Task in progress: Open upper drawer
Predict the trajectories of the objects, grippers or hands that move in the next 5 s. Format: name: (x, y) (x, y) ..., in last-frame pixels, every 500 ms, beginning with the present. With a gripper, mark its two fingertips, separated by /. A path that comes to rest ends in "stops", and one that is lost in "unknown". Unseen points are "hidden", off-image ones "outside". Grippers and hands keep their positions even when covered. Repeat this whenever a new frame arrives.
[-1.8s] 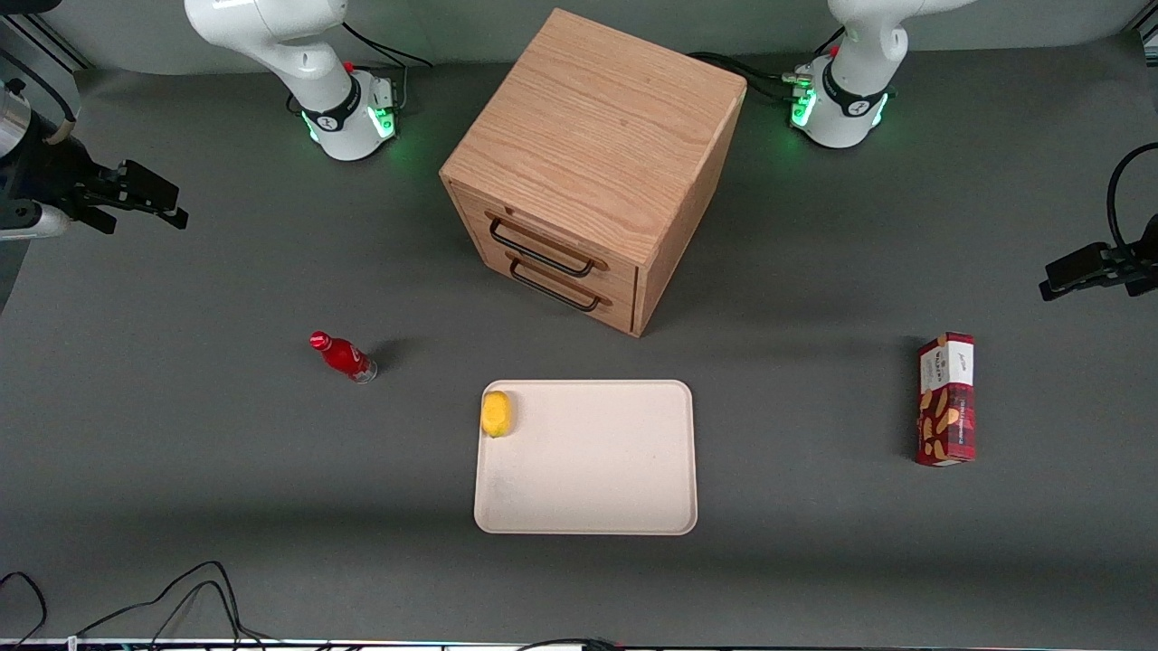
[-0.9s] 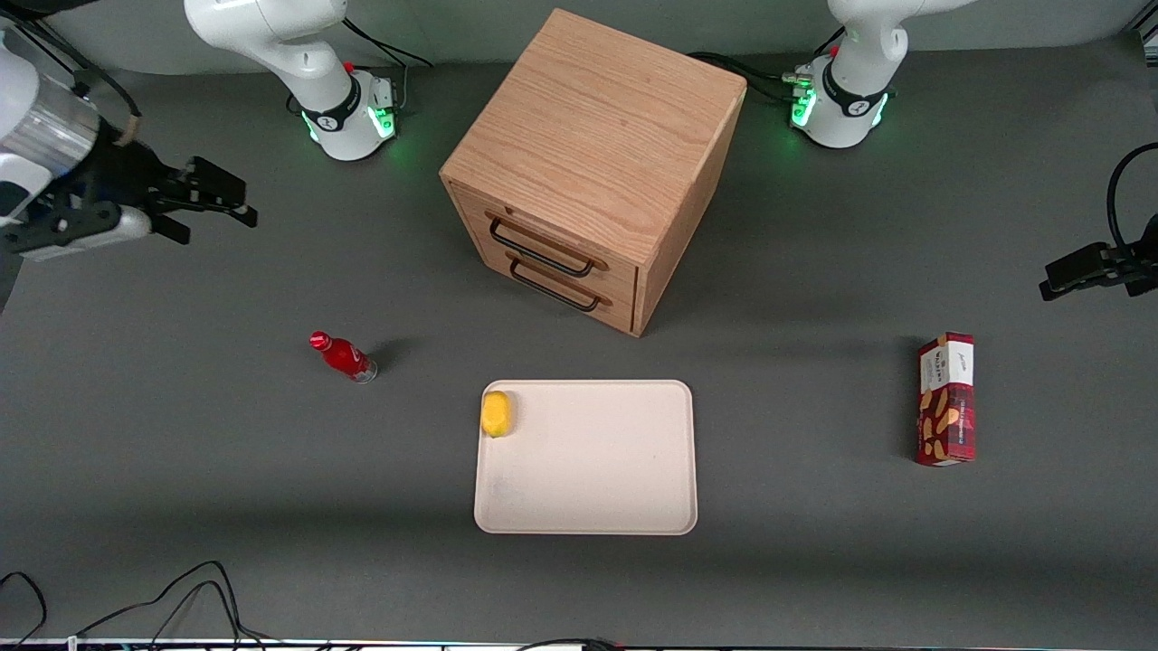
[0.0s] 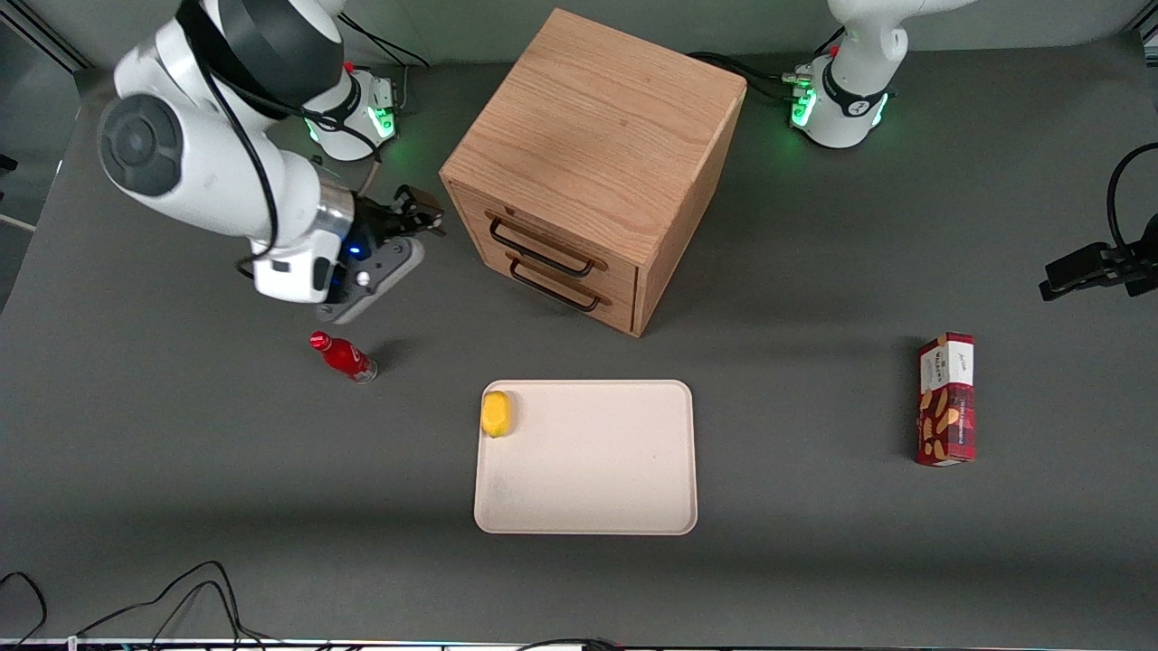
gripper: (389, 274)/(439, 232) (460, 286)/(495, 234) (491, 296)/(524, 243) (510, 308)/(543, 256) (509, 311)/(542, 261) (512, 300)/(543, 250) (512, 288)/(541, 238) (513, 292)/(542, 242) (512, 297)/(541, 248) (515, 299)/(545, 250) (518, 306)/(547, 258)

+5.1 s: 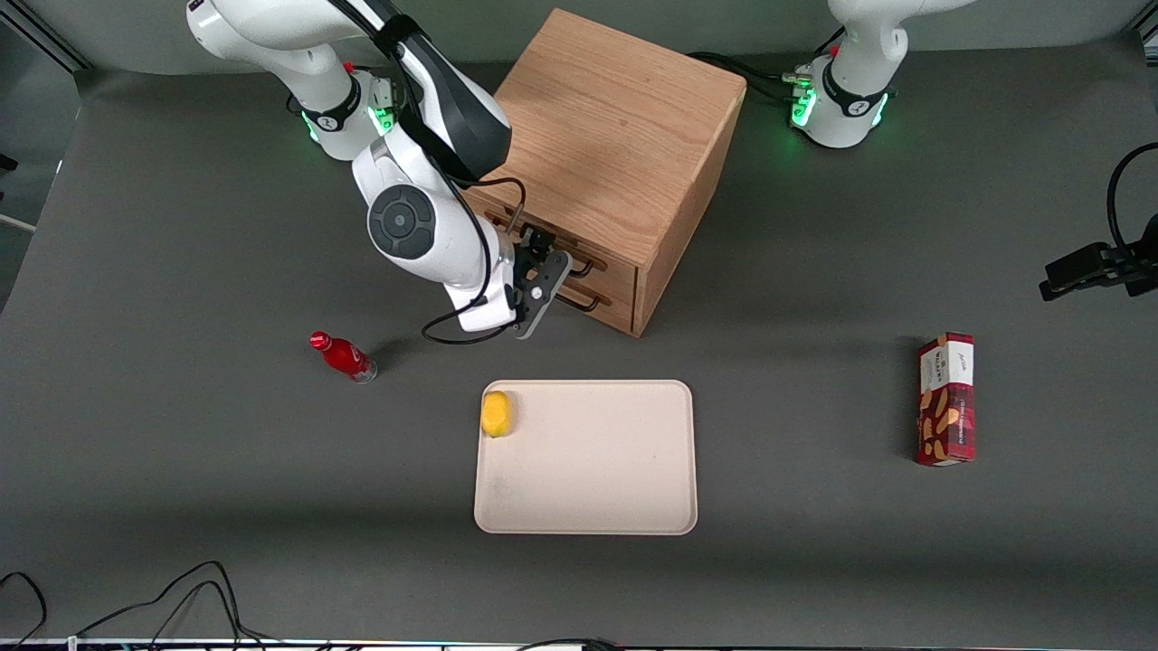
wooden upper drawer with black handle: (583, 177) (578, 186) (573, 194) (568, 204) (557, 221) (552, 229) (549, 236) (544, 244) (538, 252) (533, 263) (530, 269)
gripper: (519, 307)/(549, 259) (520, 311)/(549, 263) (514, 327)/(543, 278) (506, 342)/(535, 292) (493, 358)/(523, 308) (491, 366)/(519, 316) (489, 374)/(516, 322) (477, 381)/(504, 329) (469, 390)/(495, 338) (460, 397)/(485, 344) (457, 404)/(482, 351)

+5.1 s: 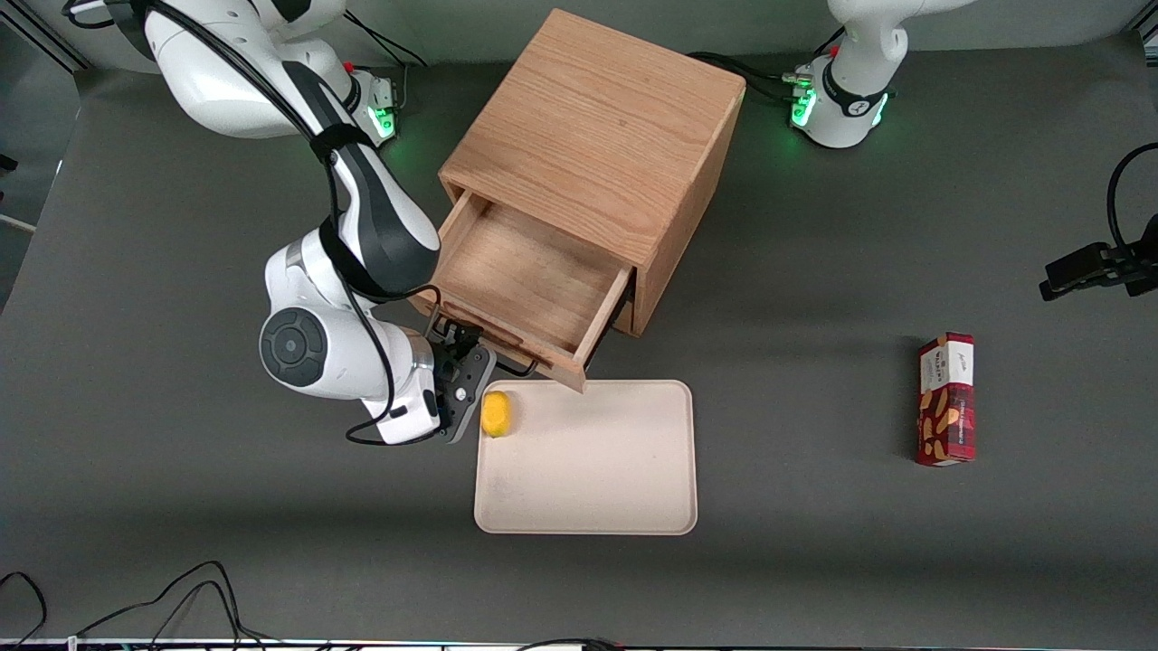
wooden upper drawer with black handle: (530, 269) (524, 279) (518, 289) (513, 298) (509, 306) stops
gripper: (457, 405)/(482, 352) (454, 416)/(480, 363) (444, 425)/(470, 372) (431, 434)/(457, 381) (421, 438)/(448, 384) (418, 436)/(445, 380) (406, 425)/(434, 365) (310, 369)/(356, 310) (206, 258)/(270, 220) (173, 204)/(240, 202) (162, 204)/(231, 206)

